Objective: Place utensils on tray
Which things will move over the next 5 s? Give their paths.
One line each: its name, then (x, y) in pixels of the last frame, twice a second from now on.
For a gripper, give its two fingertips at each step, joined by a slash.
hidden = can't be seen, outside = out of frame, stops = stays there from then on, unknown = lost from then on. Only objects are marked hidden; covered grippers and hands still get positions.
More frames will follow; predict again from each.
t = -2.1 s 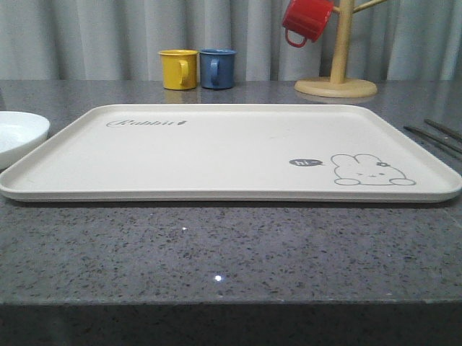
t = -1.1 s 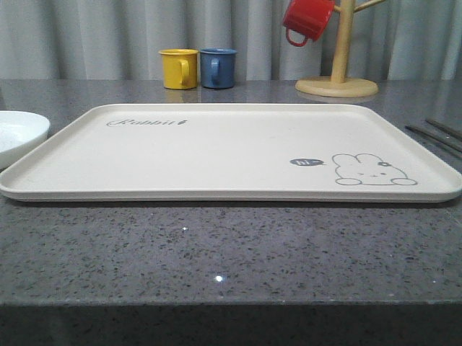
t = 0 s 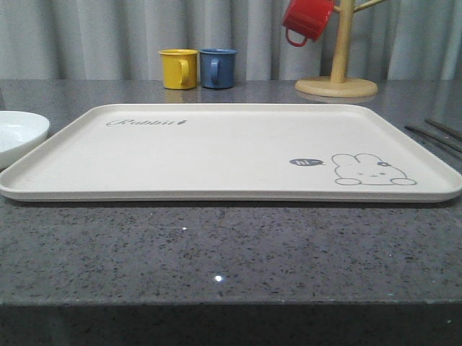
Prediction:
white plate: (17, 138) (17, 138) (17, 138) (17, 138) (20, 131) (44, 93) (91, 97) (146, 140) (157, 149) stops
robot's left gripper: outside outside outside outside outside outside (66, 82)/(67, 82) (97, 114)/(102, 112) (93, 44)/(111, 41) outside outside

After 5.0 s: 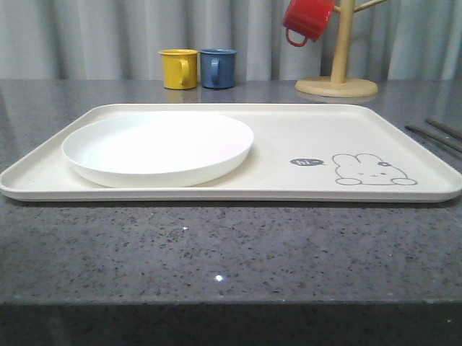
metal fork: (440, 142) (440, 142) (440, 142) (440, 142) (440, 142) (403, 141) (355, 141) (308, 140) (303, 154) stops
robot's right gripper: outside outside outside outside (452, 150)/outside outside (376, 75)/(383, 76) (303, 126)/(310, 127) (291, 134)/(318, 139) (411, 56)/(447, 54) outside

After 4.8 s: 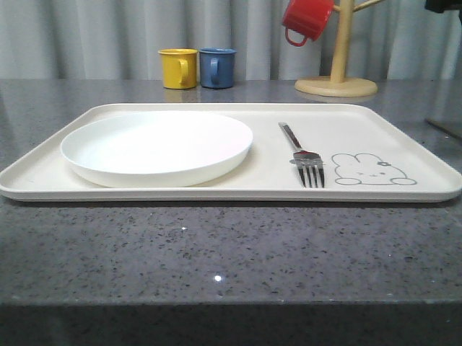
pair of metal chopsticks: (447, 130) (447, 130) (442, 126) (409, 115) (344, 140) (334, 155) stops
metal spoon: hidden hidden hidden hidden hidden hidden hidden hidden hidden (450, 91) (385, 103)
robot's right gripper: outside outside outside (414, 104)/(428, 105) (343, 140)/(357, 144) (345, 119)/(371, 125) outside outside outside outside (373, 91)/(380, 92)

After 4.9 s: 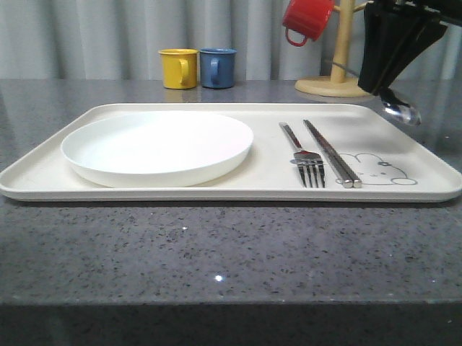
metal spoon: (384, 97) (394, 153) stops
robot's right gripper: (376, 85)/(384, 87) (381, 136)/(395, 138) (384, 97)/(415, 100) outside outside outside outside stops

